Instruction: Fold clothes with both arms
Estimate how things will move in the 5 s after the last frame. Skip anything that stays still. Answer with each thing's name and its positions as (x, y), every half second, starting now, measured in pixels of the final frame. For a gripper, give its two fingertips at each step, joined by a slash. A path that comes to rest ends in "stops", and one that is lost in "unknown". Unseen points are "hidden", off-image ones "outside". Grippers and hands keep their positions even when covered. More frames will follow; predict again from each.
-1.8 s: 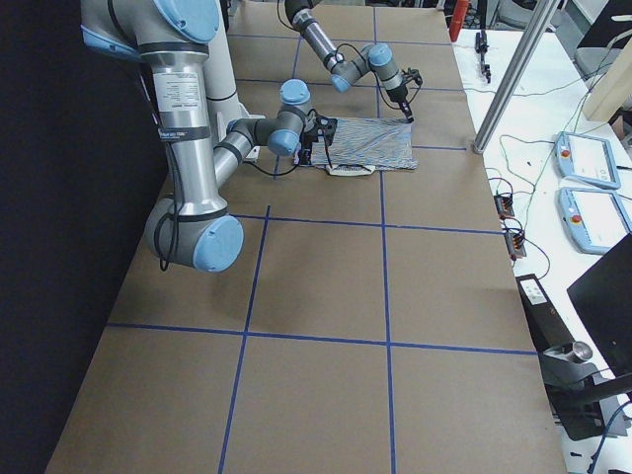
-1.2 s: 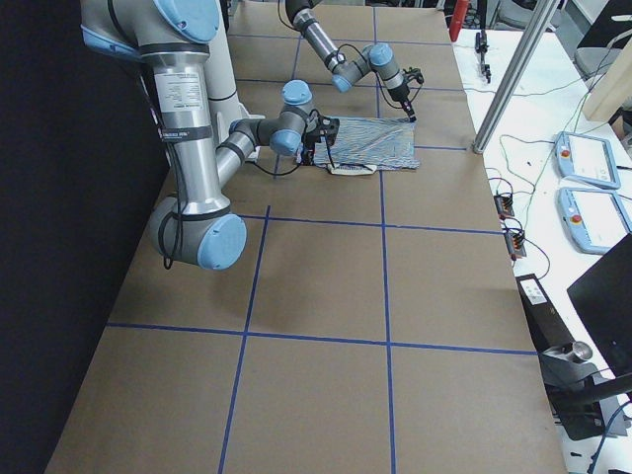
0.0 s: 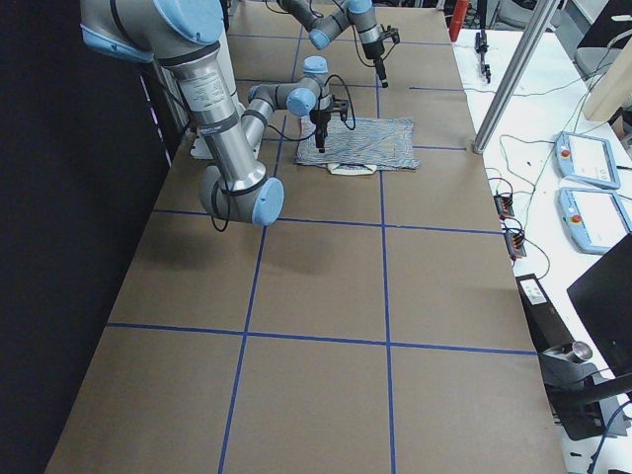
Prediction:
robot's left gripper: (383, 80)/(386, 89) (371, 73)/(373, 81) stops
robot's right gripper: (324, 138)/(322, 153) (315, 146)/(314, 159) (310, 153)/(311, 165) (309, 158)/(310, 169) (309, 161)/(311, 172) (311, 162)/(314, 173) (313, 166)/(316, 177) (314, 173)/(318, 184) (322, 170)/(326, 182) (337, 148)/(342, 159) (338, 152)/(344, 163)

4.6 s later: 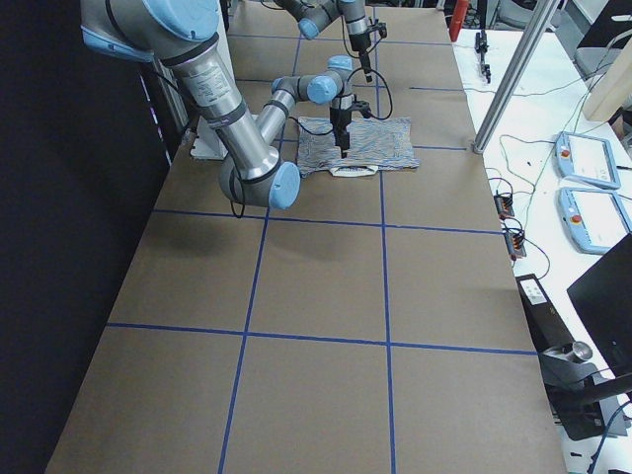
robot's left gripper: (368, 75)/(370, 83) (368, 76)/(370, 83) (368, 76)/(370, 83) (368, 76)/(370, 84) (368, 76)/(370, 83) (369, 73)/(372, 80) (368, 71)/(371, 79) (346, 88)/(352, 97) (316, 105)/(324, 116) (303, 112)/(309, 124) (300, 115)/(306, 126)
robot's right gripper: (338, 147)/(344, 158) (338, 154)/(343, 164) (335, 161)/(341, 171) (339, 170)/(346, 180) (343, 180)/(352, 191) (364, 153)/(373, 164) (374, 140)/(383, 153) (361, 130)/(366, 148) (354, 129)/(357, 148) stops

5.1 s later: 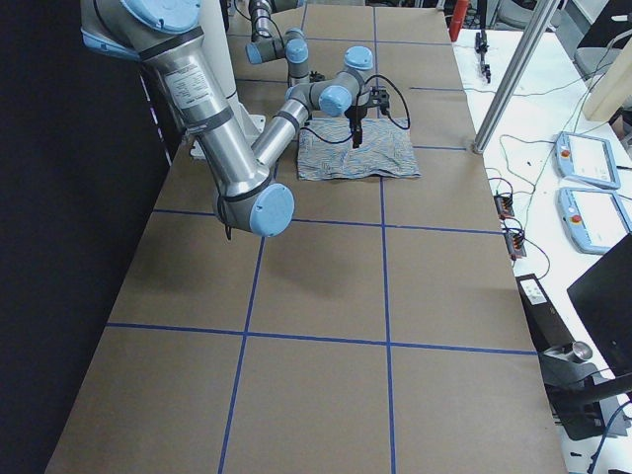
robot's right gripper: (352, 128)/(356, 147) (353, 129)/(356, 148) (352, 131)/(355, 150) (352, 132)/(355, 150) (352, 132)/(355, 151) (352, 132)/(355, 151) (352, 132)/(355, 151) (351, 132)/(354, 151) (345, 130)/(345, 149) (328, 130)/(318, 147) (318, 145)/(302, 157)

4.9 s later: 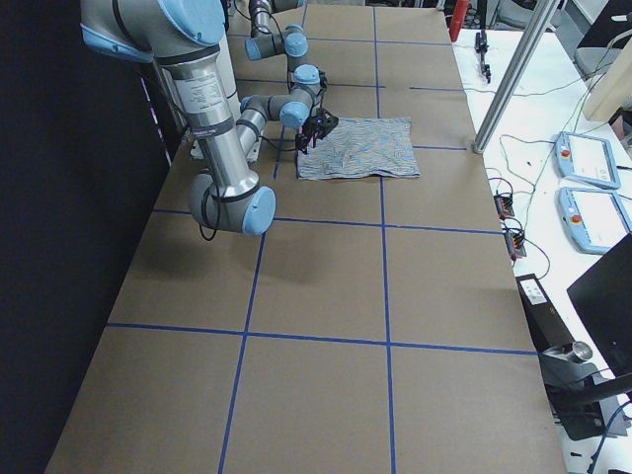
blue-and-white striped shirt: (357, 149) (357, 149) (357, 149) (357, 149) (357, 149) (356, 148) (349, 146) (343, 143) (339, 141) (346, 141) (353, 141)
robot's left gripper: (304, 120)/(304, 120) (304, 120)/(304, 120) (304, 120)/(304, 121) (304, 120)/(304, 121) (304, 120)/(304, 121) (304, 121)/(304, 121) (302, 120)/(302, 120) (287, 113)/(287, 113) (287, 107)/(287, 108) (316, 109)/(316, 109) (325, 108)/(325, 108)
robot's right gripper: (320, 140)/(306, 153) (313, 151)/(298, 163) (311, 154)/(296, 165) (310, 155)/(295, 166) (306, 161)/(300, 165) (305, 161)/(304, 162) (304, 156)/(303, 157) (292, 145)/(291, 146) (290, 141)/(289, 142) (318, 139)/(317, 140) (339, 139)/(338, 139)

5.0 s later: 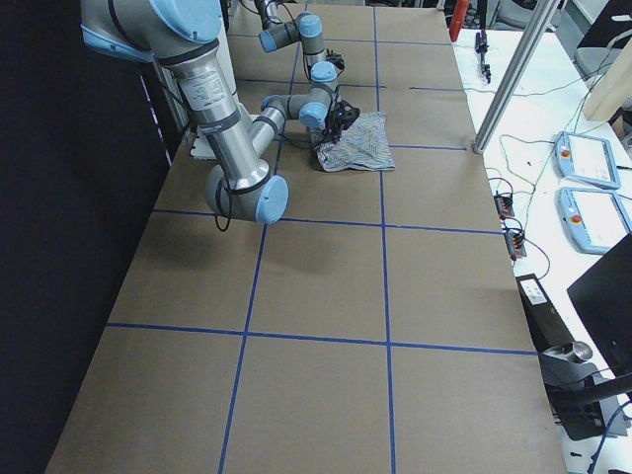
blue-and-white striped shirt: (353, 141) (361, 143) (369, 145) stops
robot's left gripper: (324, 108)/(325, 108) (359, 109)/(359, 109) (380, 101)/(387, 106) (384, 85)/(393, 92) (384, 62)/(389, 69) (383, 54)/(388, 61) (381, 51)/(386, 59) (380, 51)/(385, 58) (387, 39)/(390, 47) outside/(395, 7) outside
robot's right gripper: (339, 139)/(338, 140) (376, 139)/(376, 140) (408, 133)/(400, 144) (406, 128)/(398, 145) (382, 132)/(380, 147) (377, 142)/(379, 154) (388, 155)/(394, 165) (418, 168)/(427, 177) (432, 168)/(444, 182) (422, 193)/(436, 214) (379, 230)/(395, 256)

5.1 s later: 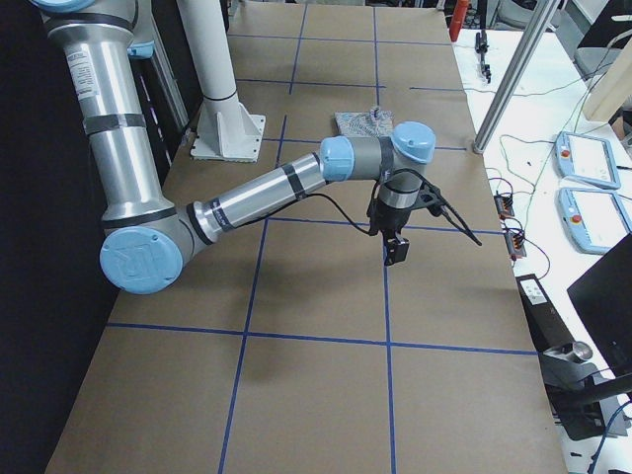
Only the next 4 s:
robot's right gripper: (373, 237)/(388, 264) (364, 264)/(375, 294) (357, 297)/(364, 331) (351, 309)/(354, 345) (360, 302)/(360, 337) stops

